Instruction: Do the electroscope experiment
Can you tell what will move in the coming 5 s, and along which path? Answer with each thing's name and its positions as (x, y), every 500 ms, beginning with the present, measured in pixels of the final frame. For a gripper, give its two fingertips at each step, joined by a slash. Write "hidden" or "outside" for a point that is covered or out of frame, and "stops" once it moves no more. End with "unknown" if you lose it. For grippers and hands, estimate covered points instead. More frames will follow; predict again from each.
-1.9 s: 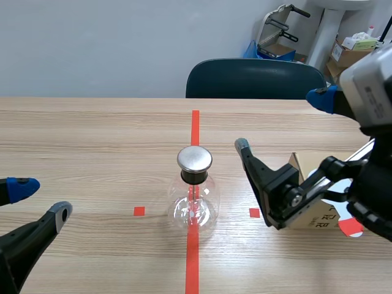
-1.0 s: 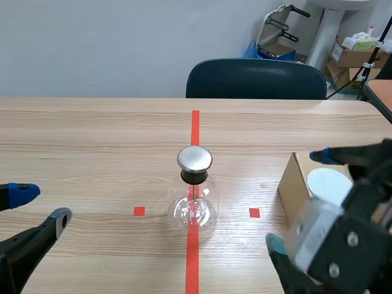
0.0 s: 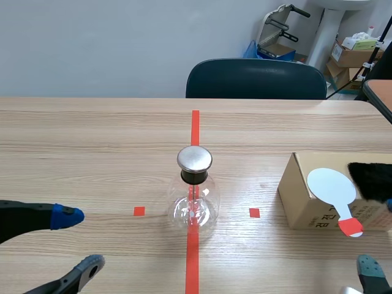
robot's left gripper: (89, 227)/(105, 264) (91, 218)/(108, 255) (110, 254)/outside (114, 259)/outside stops
robot's right gripper: (362, 254)/outside (332, 243)/(359, 197) (333, 239)/(355, 203) (345, 223)/(346, 221) stops

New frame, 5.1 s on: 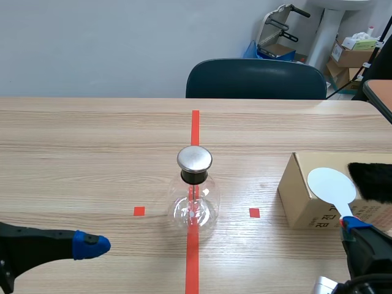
white plastic paddle with red-taped handle: (335, 195) (335, 195) (331, 191) (316, 170) (304, 157) (293, 151) (282, 145) (278, 143) stops
robot's left gripper: (114, 259)/outside (114, 263)/outside (112, 215)/(116, 222) (114, 215)/(114, 215) (126, 212)/(126, 212) (137, 214)/(137, 214) (137, 214)/(137, 214) (153, 219)/(153, 219) (149, 220)/(149, 220) stops
robot's right gripper: (346, 222)/(346, 221) (345, 222)/(346, 221) (344, 222)/(345, 221) (335, 186)/(335, 185) (302, 170)/(302, 169) (282, 169)/(283, 168) stops

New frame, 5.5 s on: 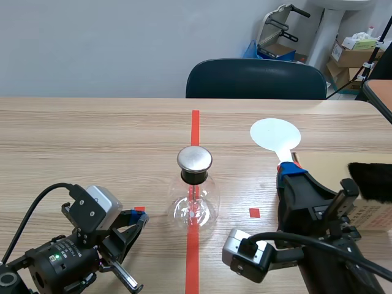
white plastic paddle with red-taped handle: (278, 143) (278, 143) (278, 143) (278, 143) (260, 146) (206, 164) (201, 167) (217, 161) (237, 154) (258, 147) (241, 153)
robot's right gripper: (282, 169)/(282, 168) (282, 169)/(282, 168) (282, 169)/(282, 168) (282, 169)/(282, 168) (264, 172)/(264, 172) (220, 191)/(220, 191) (216, 194)/(216, 193) (255, 175)/(255, 174) (299, 167)/(299, 166) (275, 170)/(276, 169) (230, 185)/(230, 185)

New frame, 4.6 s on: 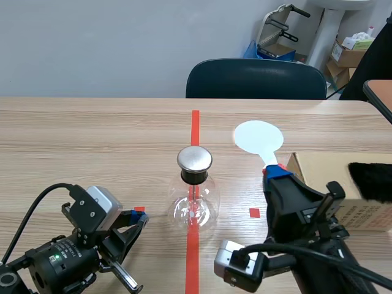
white plastic paddle with red-taped handle: (262, 146) (236, 155) (209, 165) (236, 156) (289, 143) (312, 142) (312, 142) (309, 142) (305, 144) (303, 154) (353, 165)
robot's left gripper: (149, 220)/(149, 220) (149, 221)/(149, 221) (149, 221)/(149, 221) (149, 220)/(149, 220) (148, 223)/(148, 223) (148, 223)/(148, 223) (148, 226)/(148, 226) (148, 225)/(148, 225) (148, 225)/(148, 225) (148, 225)/(148, 225) (131, 207)/(146, 222)
robot's right gripper: (265, 172)/(266, 171) (222, 190)/(222, 189) (214, 195)/(214, 194) (240, 181)/(240, 180) (298, 167)/(299, 166) (310, 167)/(311, 166) (310, 167)/(311, 166) (305, 167)/(306, 166) (304, 167)/(305, 166) (304, 171)/(305, 171) (367, 185)/(367, 184)

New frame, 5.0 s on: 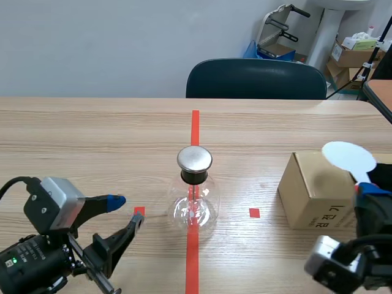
white plastic paddle with red-taped handle: (353, 165) (366, 177) (379, 189) (391, 201) (375, 202) (370, 204) (382, 207) hidden (391, 209) (385, 209) (377, 210)
robot's left gripper: (131, 207)/(146, 222) (149, 247)/outside (143, 225)/(165, 272) (127, 220)/(149, 264) (121, 235)/(140, 289) (119, 239)/outside stops
robot's right gripper: (367, 185)/(367, 184) outside outside outside outside outside outside outside outside outside outside

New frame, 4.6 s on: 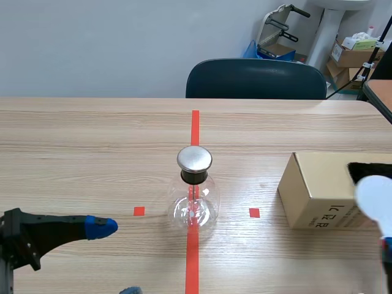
white plastic paddle with red-taped handle: (383, 209) (375, 210) (367, 210) (379, 210) (391, 210) hidden (371, 210) (370, 211) (377, 211) (388, 210) (390, 210)
robot's right gripper: (391, 244)/(391, 243) outside outside outside outside outside outside outside (385, 245)/(386, 244) outside outside

